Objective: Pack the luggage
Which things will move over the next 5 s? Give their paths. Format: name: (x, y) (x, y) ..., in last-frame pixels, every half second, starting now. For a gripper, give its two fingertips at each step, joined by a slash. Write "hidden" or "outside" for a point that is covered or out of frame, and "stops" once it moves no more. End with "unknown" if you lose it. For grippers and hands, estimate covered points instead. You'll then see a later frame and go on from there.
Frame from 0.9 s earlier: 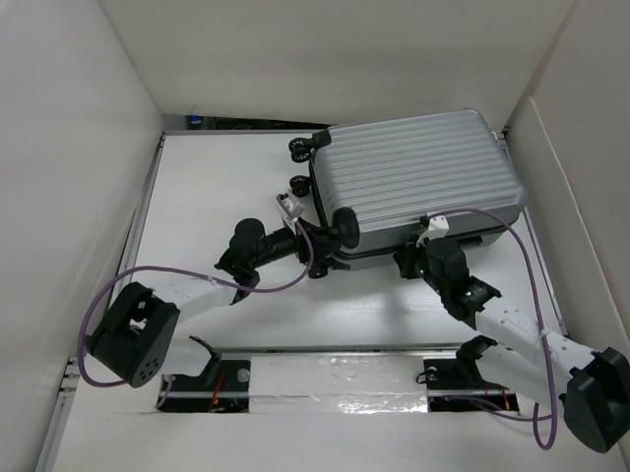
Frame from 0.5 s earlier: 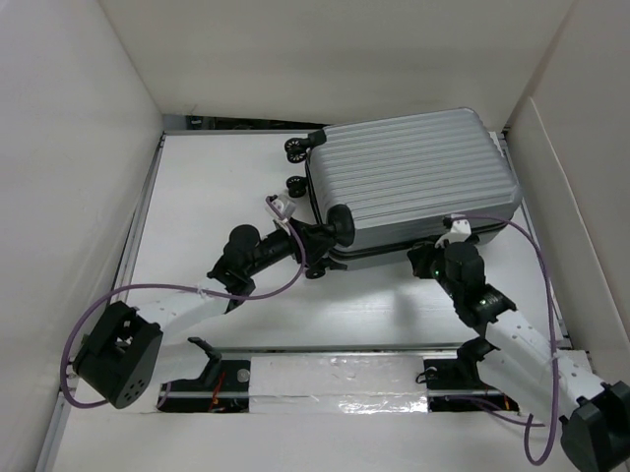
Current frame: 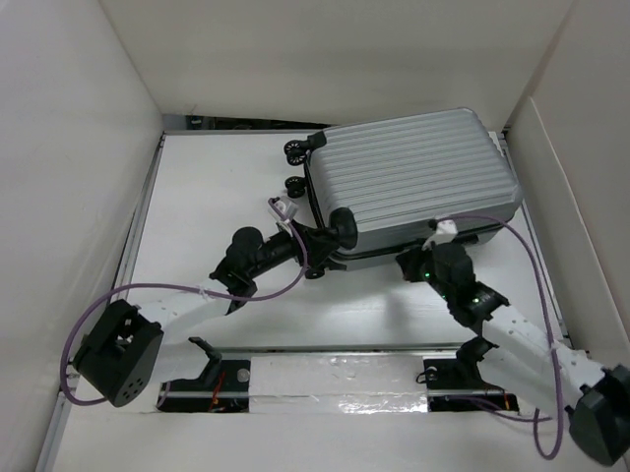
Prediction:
robot's left gripper: (326, 233)/(337, 241) (323, 230)/(335, 237) (316, 229)/(328, 235) (323, 229)/(334, 235) (325, 231)/(335, 237) (325, 232)/(335, 237) (324, 230)/(333, 235) (322, 230)/(331, 234) (279, 207)/(304, 209) (256, 207)/(282, 202) (217, 195)/(244, 194)
robot's right gripper: (394, 258)/(394, 258) (357, 260)/(357, 260) (398, 258)/(398, 258) (339, 267)/(339, 267) (353, 269)/(353, 269) (362, 271)/(362, 271) (332, 271)/(332, 271) (346, 274)/(352, 272) (368, 269)/(400, 262) (438, 233)/(470, 230) (528, 220)/(551, 222)

